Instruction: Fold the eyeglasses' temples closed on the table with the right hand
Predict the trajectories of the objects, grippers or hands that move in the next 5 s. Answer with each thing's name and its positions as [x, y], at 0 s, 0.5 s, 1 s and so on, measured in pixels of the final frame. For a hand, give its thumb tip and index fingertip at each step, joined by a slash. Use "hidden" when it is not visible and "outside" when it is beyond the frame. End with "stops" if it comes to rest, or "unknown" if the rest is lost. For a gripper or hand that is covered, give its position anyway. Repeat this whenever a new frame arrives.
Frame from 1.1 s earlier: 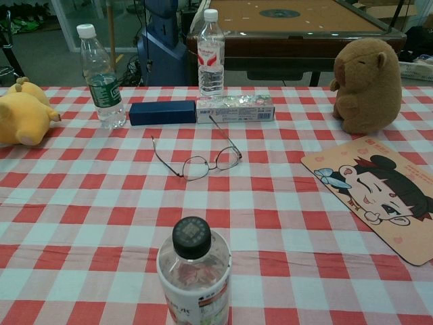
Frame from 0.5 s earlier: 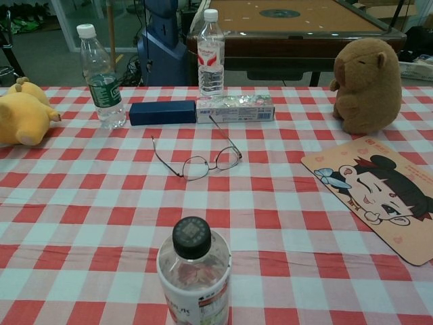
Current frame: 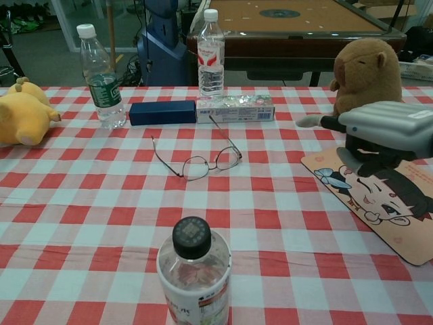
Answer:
thin metal-framed eyeglasses: [200, 154] [200, 154] [203, 156] [227, 169] [225, 169] [225, 169] [223, 173] [216, 184] [212, 183] stops
right robot hand: [339, 150]/[297, 123] [262, 160]/[230, 140] [247, 163]/[219, 144] [269, 183]/[235, 164] [283, 169]/[251, 149] [300, 161]/[265, 139] [287, 180]/[250, 152] [256, 201]/[223, 174] [248, 204]/[209, 178] [235, 207]/[189, 180] [198, 211]/[156, 181]

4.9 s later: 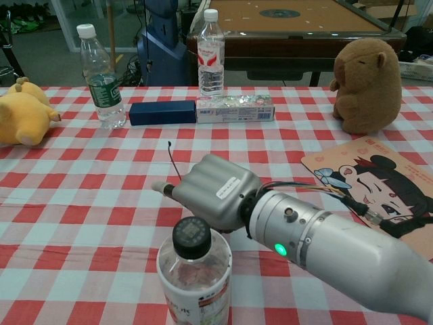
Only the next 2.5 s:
thin metal-framed eyeglasses: [212, 183] [215, 182] [220, 184] [222, 189] stops
right robot hand: [198, 214]/[153, 186] [202, 198]/[168, 165] [238, 197]/[201, 168] [262, 202]/[227, 176] [276, 181]/[240, 153] [365, 149]/[321, 112]

